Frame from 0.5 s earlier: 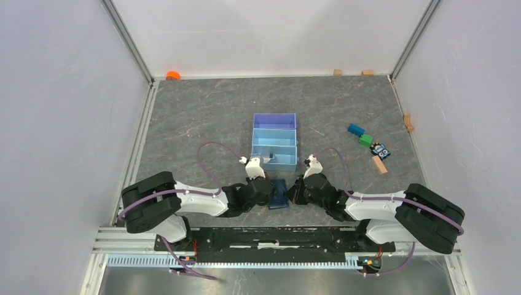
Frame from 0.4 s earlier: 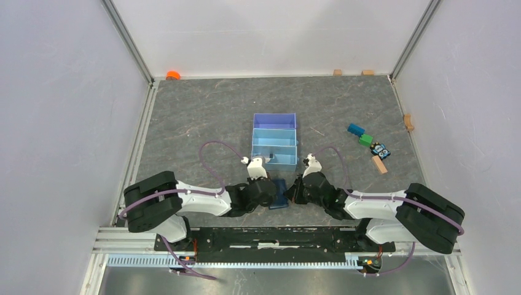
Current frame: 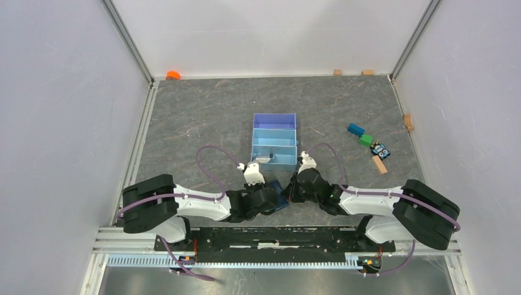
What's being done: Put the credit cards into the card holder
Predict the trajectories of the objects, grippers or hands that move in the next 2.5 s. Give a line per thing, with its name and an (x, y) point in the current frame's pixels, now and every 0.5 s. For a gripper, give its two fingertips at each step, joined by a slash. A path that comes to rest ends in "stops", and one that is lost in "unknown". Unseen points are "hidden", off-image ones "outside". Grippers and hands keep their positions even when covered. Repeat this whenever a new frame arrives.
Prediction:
robot's left gripper: (272, 193)/(272, 193) (270, 195)/(270, 195) (270, 198)/(270, 198) (256, 206)/(263, 205) (233, 164)/(254, 162) (180, 139)/(204, 134)
robot's right gripper: (283, 192)/(283, 192) (283, 191)/(283, 191) (284, 191)/(284, 191) (288, 185)/(289, 185) (301, 168)/(323, 166) (351, 145)/(376, 148)

